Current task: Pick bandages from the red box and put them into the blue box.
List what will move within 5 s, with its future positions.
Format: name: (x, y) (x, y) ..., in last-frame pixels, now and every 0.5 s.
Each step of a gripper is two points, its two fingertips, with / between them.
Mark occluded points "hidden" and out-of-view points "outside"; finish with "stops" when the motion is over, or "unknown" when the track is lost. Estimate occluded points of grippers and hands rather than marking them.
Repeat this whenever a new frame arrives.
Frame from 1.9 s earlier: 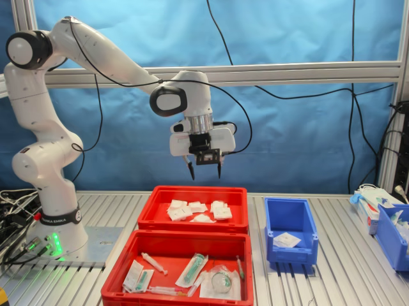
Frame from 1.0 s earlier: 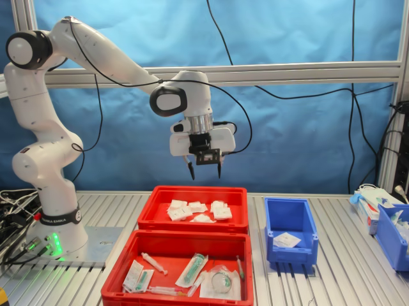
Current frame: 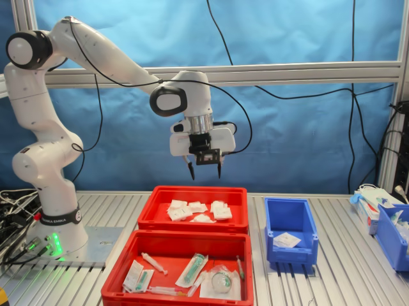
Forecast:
gripper: (194, 176)/(219, 174) (194, 176)/(219, 174) (194, 176)/(219, 174) (194, 176)/(219, 174) (194, 177)/(219, 175) (196, 181)/(220, 180) (201, 190)/(224, 189) (205, 198)/(227, 197) (216, 201)/(237, 200) (219, 207)/(240, 206) (216, 208)/(236, 207)

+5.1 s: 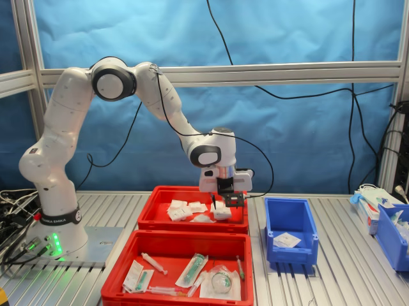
white wrapped bandage: (222, 214) (222, 214) (222, 214) (222, 214) (222, 214) (222, 214) (222, 214) (224, 214) (223, 215) (232, 192) (255, 167)
gripper: (216, 207)/(236, 206) (214, 204)/(234, 203) (210, 209)/(230, 208) (211, 210)/(231, 209) (213, 211)/(233, 211) (213, 214)/(230, 214) (219, 214)/(226, 214) (223, 216)/(227, 216) (221, 216)/(225, 216) (228, 190)/(232, 190) (251, 165)/(256, 165)

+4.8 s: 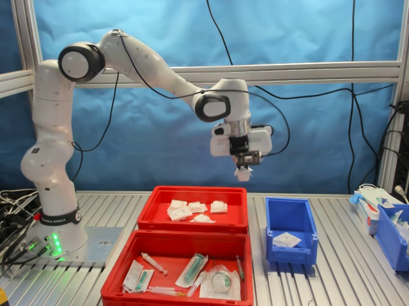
white wrapped bandage: (243, 174) (273, 157) (285, 169) (298, 180) (299, 209) (287, 235) (281, 241) stops
gripper: (242, 173)/(246, 173) (270, 156)/(274, 155) (296, 171)/(301, 169) (298, 184)/(303, 183) (300, 182)/(304, 181) (296, 182)/(310, 179) (291, 182)/(315, 177) (287, 184)/(312, 179) (264, 183)/(289, 180) (247, 180)/(271, 176) (225, 180)/(249, 176)

